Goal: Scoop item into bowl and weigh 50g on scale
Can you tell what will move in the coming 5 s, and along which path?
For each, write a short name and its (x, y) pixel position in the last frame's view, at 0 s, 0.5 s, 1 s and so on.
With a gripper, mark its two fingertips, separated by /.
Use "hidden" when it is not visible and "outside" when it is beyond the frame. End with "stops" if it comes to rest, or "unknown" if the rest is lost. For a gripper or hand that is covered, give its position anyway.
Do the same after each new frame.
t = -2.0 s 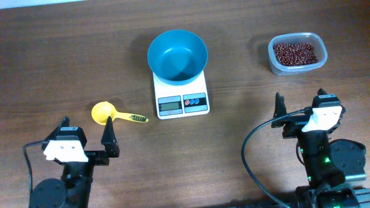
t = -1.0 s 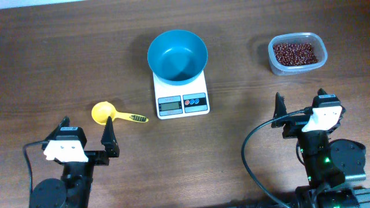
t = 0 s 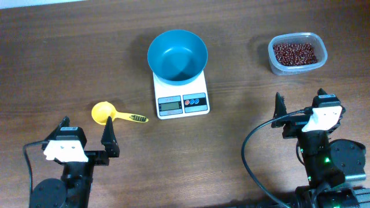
left gripper: (66, 117)/(109, 117) (66, 117)/(109, 117) (66, 117)/(109, 117) (80, 114)/(122, 121) (74, 118)/(119, 127) (67, 114)/(114, 116) (86, 111)/(126, 111) (90, 110)/(125, 110) (82, 107)/(108, 107) (85, 109)/(107, 111) (86, 116)/(104, 113)

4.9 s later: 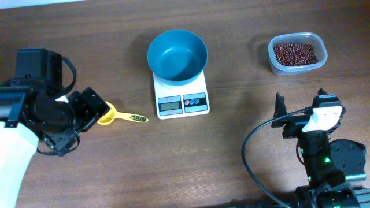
yellow measuring scoop: (114, 115) (114, 115) (114, 115) (115, 115) (115, 115) (117, 117) (121, 120) (130, 121) (128, 129) (125, 137) (125, 141)
left gripper: (86, 115)/(104, 114) (87, 118)/(103, 110) (90, 123)/(106, 110) (93, 122)/(108, 111) (96, 122)/(109, 111) (101, 119)/(109, 113) (108, 120)/(111, 117) (114, 124)/(118, 122) (113, 134)/(116, 132) (110, 141)/(114, 140) (110, 147)/(114, 145)

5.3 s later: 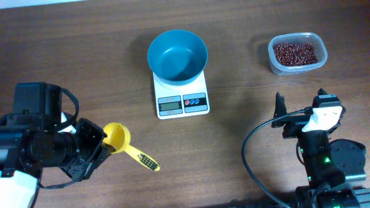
yellow measuring scoop: (125, 144) (123, 133) (122, 127) (123, 127) (124, 137) (125, 142) (126, 139) (127, 137) (136, 130) (149, 121) (149, 119)
left gripper: (110, 150)/(114, 148) (109, 141)/(113, 141) (112, 139)/(116, 143) (113, 140)/(117, 144) (114, 150)/(118, 154) (114, 155)/(118, 159) (116, 153)/(120, 157) (117, 150)/(121, 154) (125, 141)/(129, 145) (136, 131)/(139, 135) (136, 128)/(139, 133)
right gripper: (278, 93)/(321, 89) (278, 93)/(321, 89) (278, 93)/(321, 89) (278, 93)/(321, 89) (278, 93)/(321, 89) (271, 101)/(308, 97) (254, 121)/(277, 116) (237, 141)/(245, 135) (230, 149)/(232, 143) (230, 146)/(231, 139) (232, 130)/(231, 118)

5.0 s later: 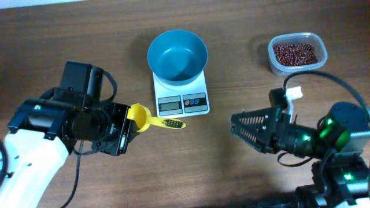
yellow measuring scoop: (149, 119) (153, 121) (162, 127) (168, 131) (169, 131) (168, 133) (168, 135) (176, 139) (212, 134) (263, 123) (286, 119)
left gripper: (136, 128)/(139, 133) (140, 129)/(143, 133) (149, 134)/(151, 139) (154, 138)/(156, 142) (155, 138)/(157, 143) (155, 140)/(156, 145) (155, 139)/(155, 148) (151, 122)/(143, 150) (143, 101)/(150, 125) (167, 99)/(178, 107) (188, 104)/(193, 107)
right gripper: (232, 130)/(231, 118) (196, 132)/(194, 125) (182, 136)/(180, 131) (173, 139)/(171, 134) (173, 138)/(172, 134) (174, 139)/(173, 135) (174, 140)/(173, 136) (183, 143)/(182, 139) (220, 140)/(220, 136) (273, 135)/(274, 130) (297, 133)/(299, 129)

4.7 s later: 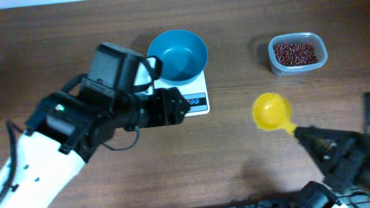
yellow measuring scoop: (283, 120) (288, 119) (293, 119) (294, 119) (294, 119) (294, 119) (294, 122) (295, 123) (302, 118) (322, 101) (338, 89)
left gripper: (185, 103)/(190, 106) (190, 104)/(194, 107) (194, 106)/(198, 108) (196, 105)/(199, 107) (196, 103)/(199, 105) (195, 102)/(198, 104) (194, 103)/(197, 105) (193, 105)/(196, 107) (193, 105)/(196, 107) (194, 103)/(197, 105) (195, 102)/(198, 104)
right gripper: (294, 133)/(296, 129) (299, 133)/(301, 129) (304, 133)/(307, 128) (305, 133)/(308, 128) (305, 133)/(308, 128) (305, 133)/(308, 128) (305, 136)/(308, 131) (305, 137)/(308, 132) (311, 132)/(314, 127) (329, 115)/(333, 110) (342, 104)/(347, 99)

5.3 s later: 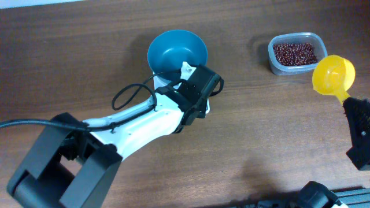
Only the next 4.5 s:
yellow measuring scoop: (339, 88) (339, 88) (339, 88) (341, 88) (352, 81) (361, 69) (325, 50) (278, 28) (275, 27) (273, 27)
left gripper: (195, 102)/(198, 103) (195, 102)/(198, 104) (194, 103)/(197, 105) (189, 99)/(192, 101) (133, 98)/(141, 105) (131, 94)/(141, 97) (132, 103)/(143, 106) (129, 116)/(141, 120) (129, 120)/(140, 125) (129, 120)/(140, 125)
right gripper: (343, 103)/(348, 98) (343, 103)/(348, 98) (343, 103)/(348, 98) (345, 102)/(349, 97) (355, 96)/(360, 91) (362, 85)/(368, 80) (324, 62)/(329, 58) (275, 36)/(279, 34) (272, 35)/(276, 32) (270, 35)/(274, 33)

